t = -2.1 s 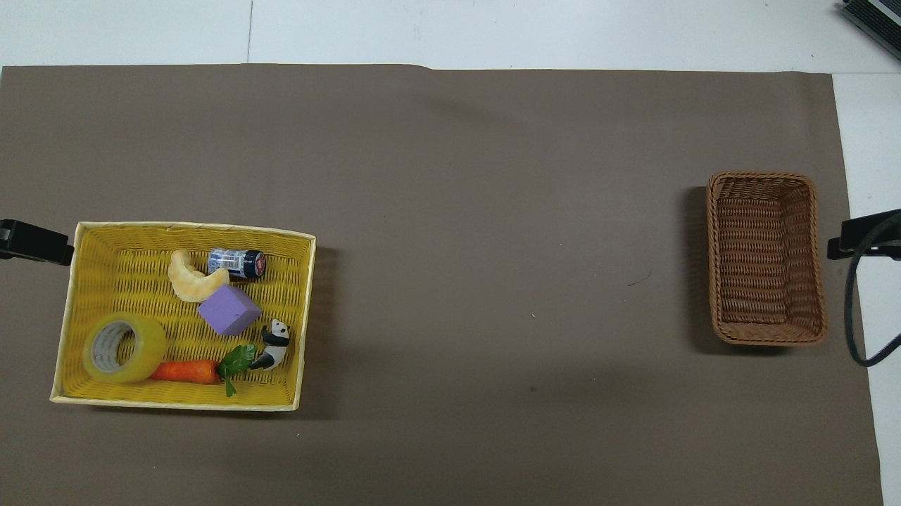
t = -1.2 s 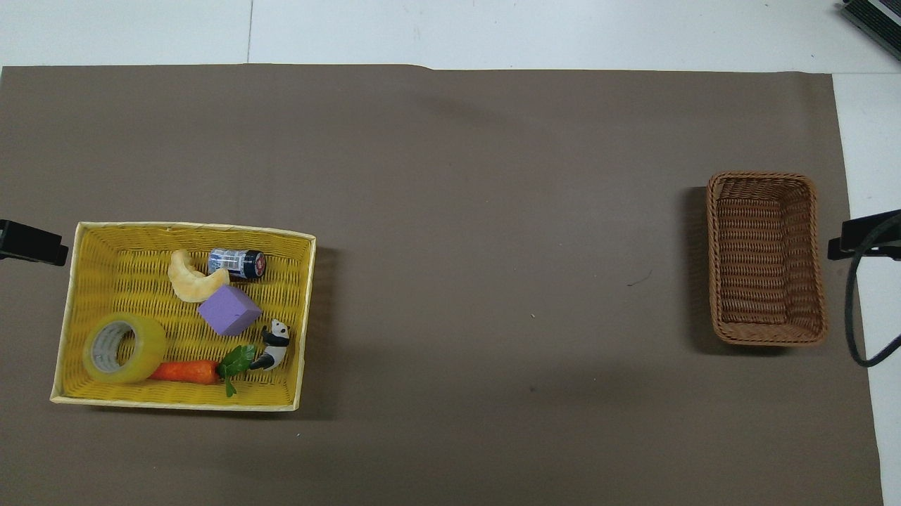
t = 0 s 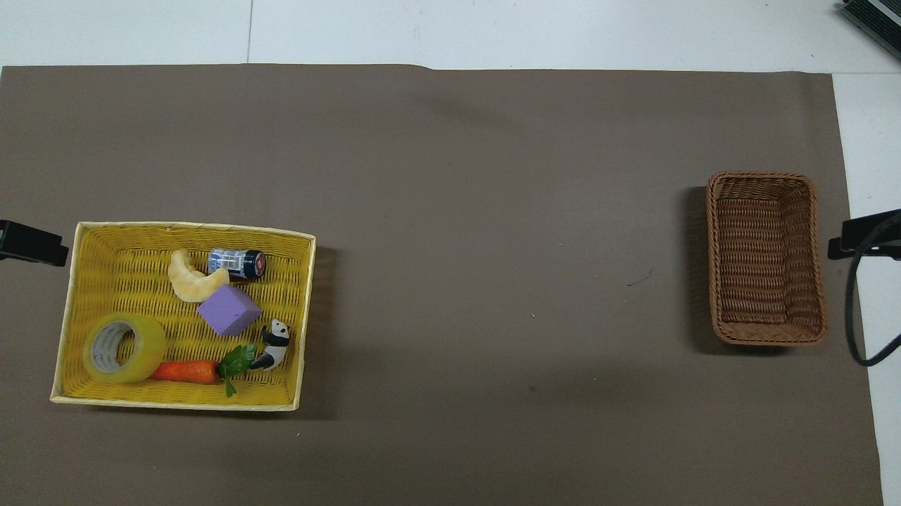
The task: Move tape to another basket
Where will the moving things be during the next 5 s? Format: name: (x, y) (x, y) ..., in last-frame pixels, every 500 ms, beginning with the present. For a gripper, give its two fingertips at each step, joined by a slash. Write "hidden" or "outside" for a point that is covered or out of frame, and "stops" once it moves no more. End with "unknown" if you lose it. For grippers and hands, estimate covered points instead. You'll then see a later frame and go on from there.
yellow tape roll: (124, 347) (124, 347) (124, 347) (124, 347) (124, 347) (124, 347) (124, 347) (124, 347) (134, 353) (111, 329) (120, 282)
robot's left gripper: (57, 255)/outside (57, 256)/outside (58, 261)/outside (62, 270)/outside (84, 283)/(3, 285) (97, 299)/(25, 306) (105, 326)/(49, 337) (102, 350)/(57, 370) (116, 364)/(100, 372) (84, 342)/(70, 349) (84, 292)/(67, 297)

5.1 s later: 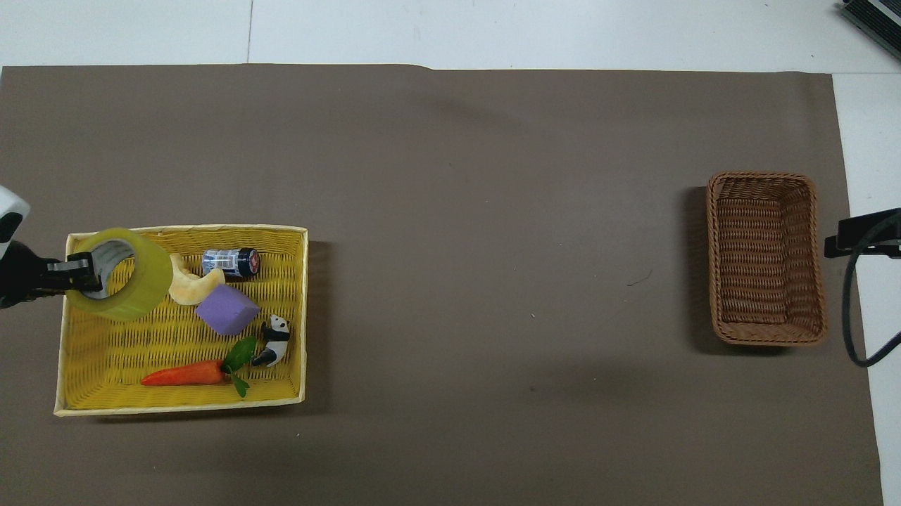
yellow tape roll: (121, 274) (228, 270) (315, 281) (372, 293) (400, 308) (408, 313) (412, 316) (414, 309) (420, 298) (490, 282) (643, 259)
robot's left gripper: (92, 284)/(75, 288) (194, 266)/(177, 267) (292, 277)/(276, 278) (347, 287)/(334, 287) (379, 305)/(364, 303) (381, 306)/(367, 305) (385, 309)/(370, 307) (396, 306)/(368, 304) (374, 274)/(320, 285) (267, 214)/(223, 243) (182, 217)/(117, 233)
robot's right gripper: outside/(832, 247) (804, 235)/(727, 234) (652, 261)/(589, 265) (559, 269)/(505, 265) (481, 275)/(425, 264) (473, 285)/(417, 275) (457, 301)/(406, 296) (438, 304)/(421, 303) (435, 302)/(435, 302) (496, 288)/(496, 288) (659, 259)/(659, 259)

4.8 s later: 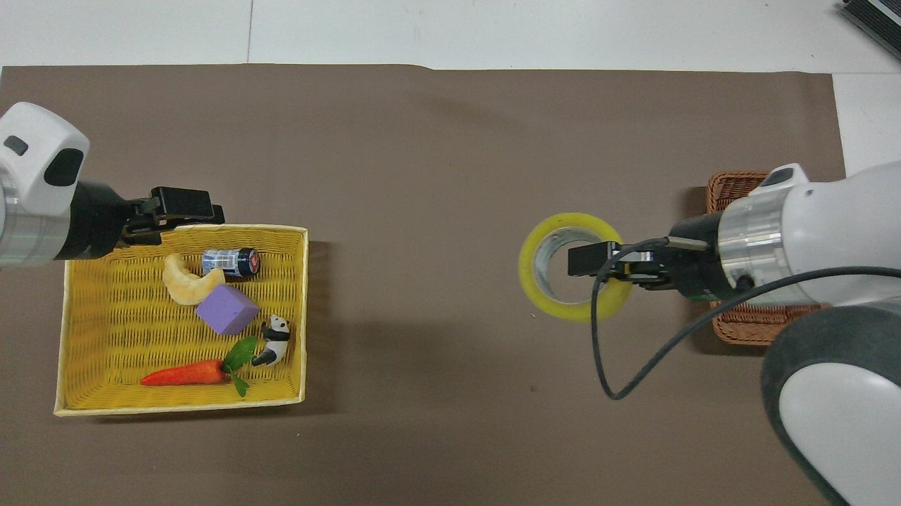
yellow tape roll: (574, 267) (744, 247) (763, 246) (774, 260) (759, 263) stops
robot's left gripper: (219, 213)/(163, 235) (127, 234)/(51, 239) (82, 261)/outside (57, 264)/outside (58, 235)/outside (49, 235)/outside stops
robot's right gripper: (585, 274)/(585, 274) (752, 254)/(752, 254) (773, 248)/(773, 248) (782, 258)/(782, 258) (774, 258)/(761, 260) (824, 212)/(784, 215) (837, 183)/(784, 180) (818, 202)/(757, 190) (889, 230)/(816, 214) outside/(840, 243) outside/(834, 251)

